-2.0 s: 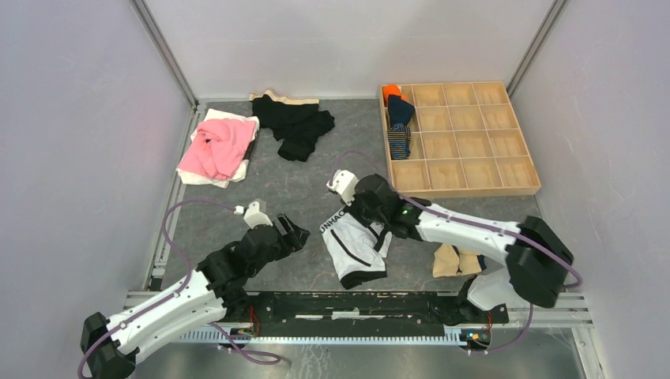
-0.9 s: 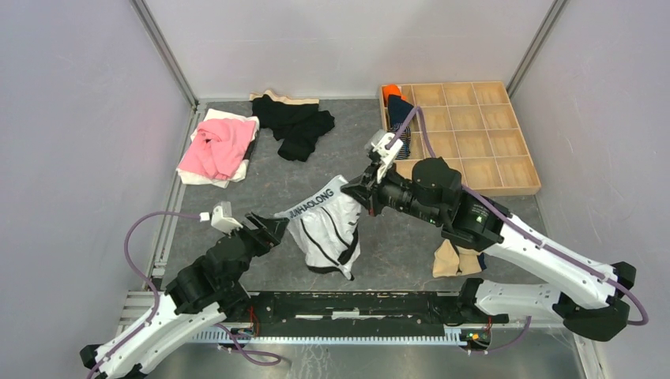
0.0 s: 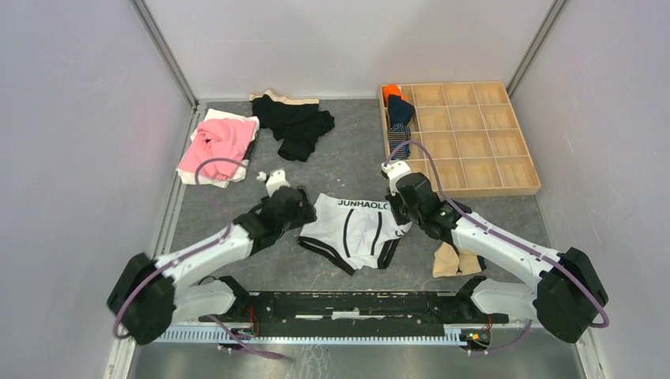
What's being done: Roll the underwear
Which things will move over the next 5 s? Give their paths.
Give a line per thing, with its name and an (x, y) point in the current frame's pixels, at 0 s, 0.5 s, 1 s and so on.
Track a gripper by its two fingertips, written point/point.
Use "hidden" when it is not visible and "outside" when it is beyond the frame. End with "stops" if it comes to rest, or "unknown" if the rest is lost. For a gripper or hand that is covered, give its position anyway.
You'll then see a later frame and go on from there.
white underwear with black trim: (351, 232) (351, 232) (351, 232) (351, 237) (345, 228) (333, 232) (331, 246) (337, 242) (340, 237) stops
robot's left gripper: (291, 215)/(313, 209) (311, 190)/(330, 191) (316, 196)/(328, 198) (324, 195)/(324, 195) (310, 191)/(310, 191) (276, 203)/(276, 203) (290, 203)/(290, 203) (284, 189)/(293, 186) (299, 190)/(305, 188) (311, 219)/(312, 219) (307, 209)/(308, 208)
robot's right gripper: (393, 208)/(393, 208) (388, 214)/(388, 214) (388, 218)/(388, 218) (389, 220)/(389, 220) (384, 210)/(384, 210) (377, 231)/(377, 231) (383, 224)/(383, 224) (392, 212)/(397, 210) (385, 218)/(389, 215) (390, 247)/(391, 247) (378, 263)/(384, 258)

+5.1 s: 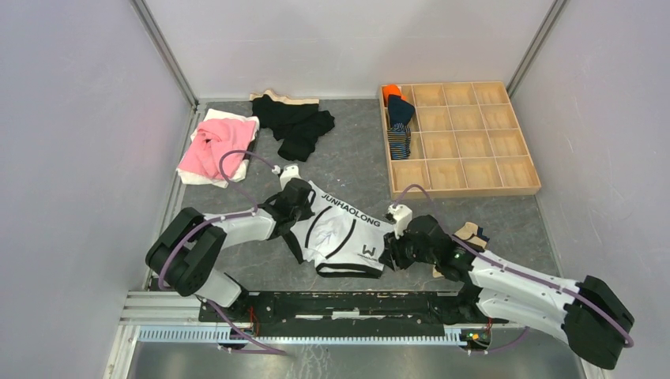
white underwear with black trim: (338, 233) (335, 231) (333, 230) (333, 230) (334, 230) (336, 229) (349, 231) (354, 237) (349, 235) (346, 231) (343, 230)
robot's left gripper: (307, 207)/(308, 207) (327, 208)/(338, 209) (345, 244)/(356, 249) (373, 257)/(388, 269) (373, 262)/(388, 275) (379, 267)/(381, 268) (397, 276)/(397, 276) (393, 267)/(393, 267) (354, 233)/(354, 233) (323, 221)/(323, 221) (311, 219)/(311, 219)
robot's right gripper: (379, 259)/(385, 254) (395, 230)/(412, 228) (389, 231)/(402, 232) (395, 228)/(396, 228) (396, 229)/(396, 229) (399, 231)/(399, 231) (416, 229)/(416, 229) (409, 217)/(409, 217) (379, 199)/(379, 199) (359, 190)/(359, 190) (353, 193)/(353, 193)

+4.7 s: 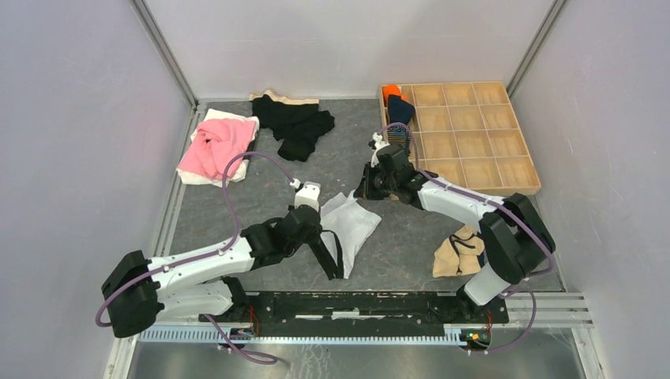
robot's left gripper: (317, 223)/(317, 223) (309, 217)/(309, 217) (305, 216)/(307, 216) (293, 210)/(306, 211) (344, 239)/(344, 239) (346, 264)/(346, 264) (348, 242)/(351, 243) (324, 224)/(326, 224) (312, 237)/(313, 237) (308, 226)/(315, 226) (298, 226)/(311, 226)
robot's right gripper: (356, 193)/(356, 193) (351, 192)/(351, 192) (348, 190)/(350, 190) (351, 182)/(359, 179) (365, 210)/(365, 210) (374, 213)/(374, 213) (369, 202)/(369, 202) (350, 233)/(350, 233) (356, 238)/(356, 238) (356, 251)/(356, 251) (371, 246)/(371, 246)

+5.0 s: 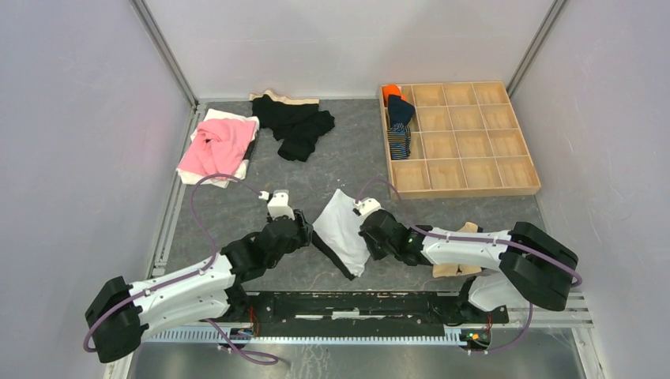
white underwear with black trim: (343, 231) (358, 234) (360, 235) (360, 235) (360, 235) (362, 235) (365, 236) (368, 240) stops
robot's left gripper: (298, 226)/(311, 225) (309, 237)/(323, 237) (317, 245)/(330, 245) (322, 245)/(333, 244) (325, 246)/(333, 245) (330, 247)/(331, 247) (335, 251)/(335, 251) (338, 254)/(338, 254) stops
robot's right gripper: (369, 246)/(369, 246) (386, 233)/(392, 228) (375, 237)/(384, 230) (372, 239)/(381, 232) (373, 240)/(382, 234) (372, 241)/(382, 235) (345, 217)/(357, 211) (337, 214)/(343, 211) (348, 211)/(352, 208) (334, 208)/(347, 201) (335, 207)/(346, 201)

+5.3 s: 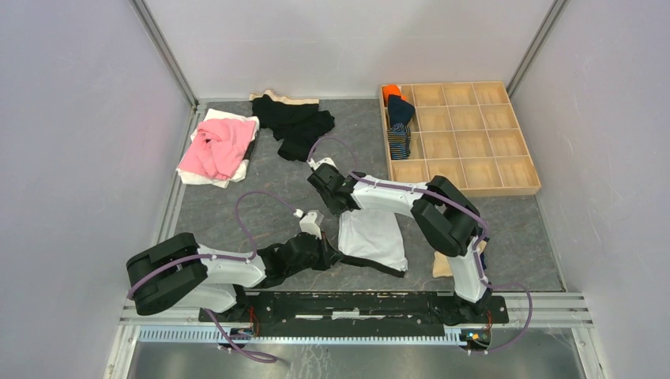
white underwear with black trim: (372, 241) (367, 240) (348, 231) (341, 228) (341, 230) (343, 232) stops
robot's left gripper: (341, 255)/(341, 255) (337, 256)/(337, 256) (320, 237)/(320, 237) (309, 229)/(309, 229) (318, 226)/(318, 226) (338, 243)/(338, 243) (346, 251)/(346, 251) (347, 254)/(347, 254) (346, 245)/(359, 254) (339, 243)/(347, 247) (335, 254)/(339, 256)
robot's right gripper: (338, 207)/(345, 203) (341, 202)/(341, 202) (333, 191)/(333, 191) (336, 184)/(336, 184) (341, 183)/(341, 183) (344, 190)/(344, 190) (347, 194)/(347, 194) (353, 188)/(359, 188) (361, 177)/(370, 175) (350, 198)/(350, 198) (359, 207)/(359, 207)

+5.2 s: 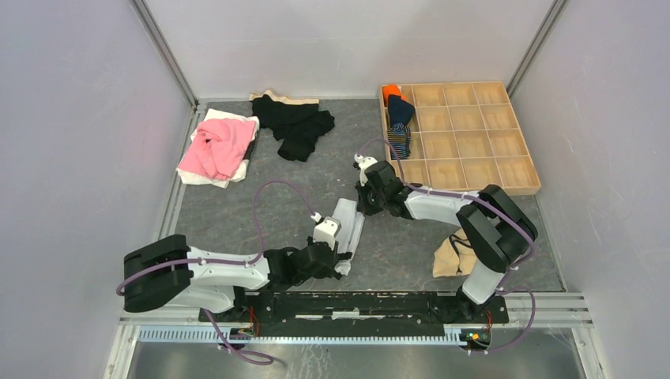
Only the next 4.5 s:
robot's left gripper: (333, 256)/(338, 258) (343, 240)/(346, 242) (359, 272)/(359, 272) (355, 267)/(355, 267) (330, 257)/(330, 257) (314, 226)/(314, 226) (329, 210)/(329, 210) (319, 226)/(328, 225) (324, 250)/(344, 250) (330, 249)/(344, 248)
robot's right gripper: (359, 207)/(359, 207) (349, 193)/(349, 193) (322, 195)/(322, 195) (325, 199)/(325, 199) (358, 204)/(358, 204) (370, 237)/(370, 237) (368, 252)/(368, 252) (380, 246)/(391, 241) stops

